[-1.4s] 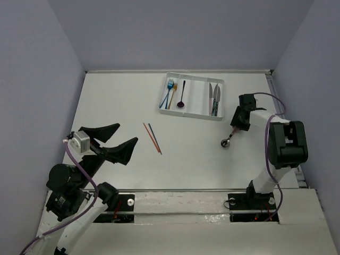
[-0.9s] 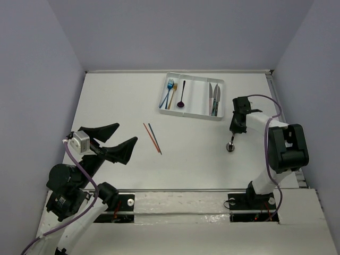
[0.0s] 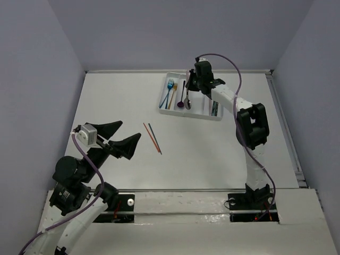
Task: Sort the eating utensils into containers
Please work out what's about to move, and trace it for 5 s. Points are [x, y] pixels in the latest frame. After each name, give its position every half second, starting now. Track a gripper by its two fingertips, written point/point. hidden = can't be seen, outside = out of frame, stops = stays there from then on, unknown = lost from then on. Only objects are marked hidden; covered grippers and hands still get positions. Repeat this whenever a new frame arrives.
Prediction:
dark teal chopstick: [155, 139] [155, 139] [155, 139] [155, 139] [155, 139] [157, 138] [174, 116] [185, 104] [194, 96] stops
right gripper: [186, 87]/[190, 89] [180, 90]/[186, 91] [160, 119]/[167, 122] [151, 135]/[157, 137] [152, 138]/[157, 138] [154, 140]/[159, 139] [171, 118]/[176, 117] [183, 105]/[189, 105] [186, 100]/[194, 101] [154, 138]/[161, 135] [152, 148]/[157, 146]

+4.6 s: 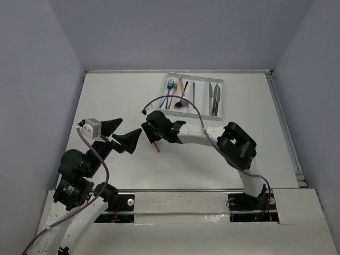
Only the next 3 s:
orange chopstick: [151, 138] [151, 138] [183, 105] [202, 86] [196, 93] [194, 96] [194, 96]
left gripper: [123, 119]/[142, 129] [122, 119]/[141, 129] [122, 119]/[141, 129] [122, 119]/[141, 129] [122, 119]/[141, 128] [119, 117]/[139, 126] [115, 116]/[136, 124]
right gripper: [150, 143]/[158, 140] [152, 149]/[157, 147] [182, 116]/[186, 116] [201, 96]/[205, 97] [203, 101]/[212, 104] [218, 108]/[233, 109] [235, 113]/[253, 111]

